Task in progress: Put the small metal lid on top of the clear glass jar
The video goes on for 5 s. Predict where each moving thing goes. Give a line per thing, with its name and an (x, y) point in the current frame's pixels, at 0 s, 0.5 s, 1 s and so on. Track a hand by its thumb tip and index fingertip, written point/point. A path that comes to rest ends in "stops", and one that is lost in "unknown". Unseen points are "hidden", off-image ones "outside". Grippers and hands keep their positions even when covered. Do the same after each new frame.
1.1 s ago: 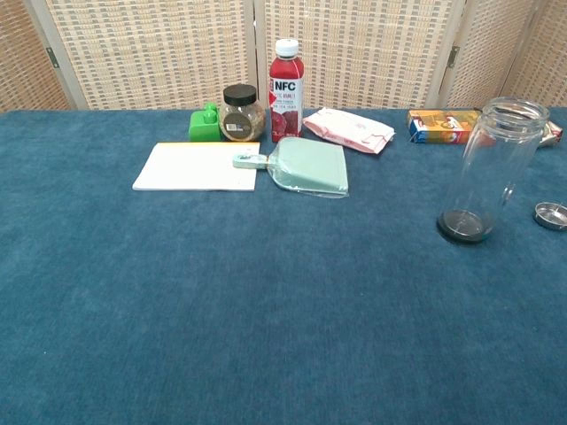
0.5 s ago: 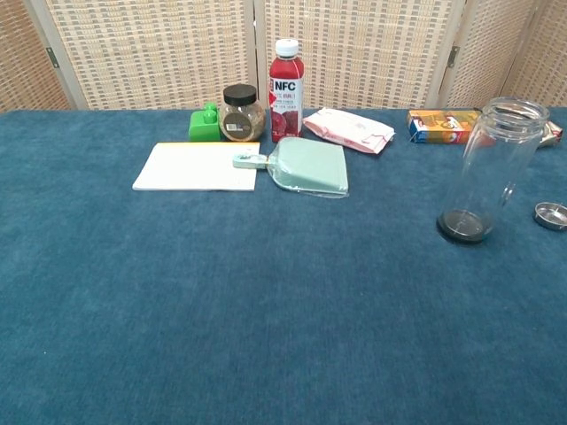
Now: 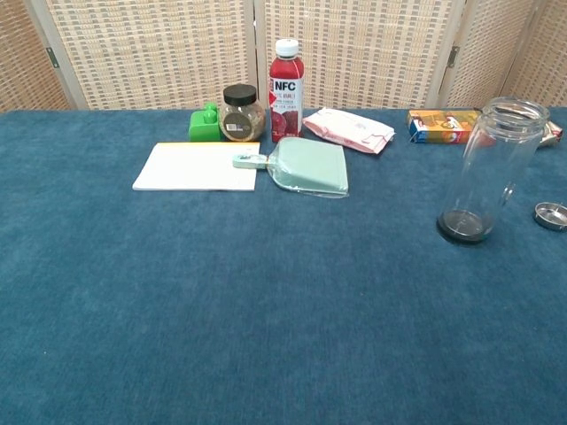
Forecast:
grey five-fingered robot hand: outside (565, 166)/(561, 147) (565, 189)/(561, 172) (565, 201)/(556, 186) (565, 205)/(555, 191) (565, 208)/(559, 194) (565, 212)/(554, 201) (558, 215)/(557, 207) (561, 214)/(561, 206) (552, 213)/(555, 205) (554, 203)/(559, 197)

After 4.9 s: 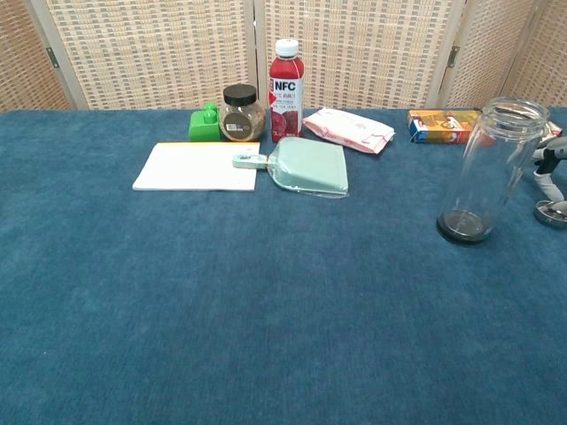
small round metal lid: (553, 214) (555, 190) (563, 131) (553, 86) (531, 83) (516, 91) (515, 101) (518, 108) (515, 116) stops
grey five-fingered robot hand: (554, 207)/(559, 201) (555, 188)/(561, 182) (564, 124)/(565, 117) (554, 79)/(559, 71) (530, 75)/(539, 66) (516, 84)/(524, 75) (517, 96)/(525, 88) (524, 102)/(519, 90) (534, 79)/(500, 67) (563, 0)/(520, 6) outside

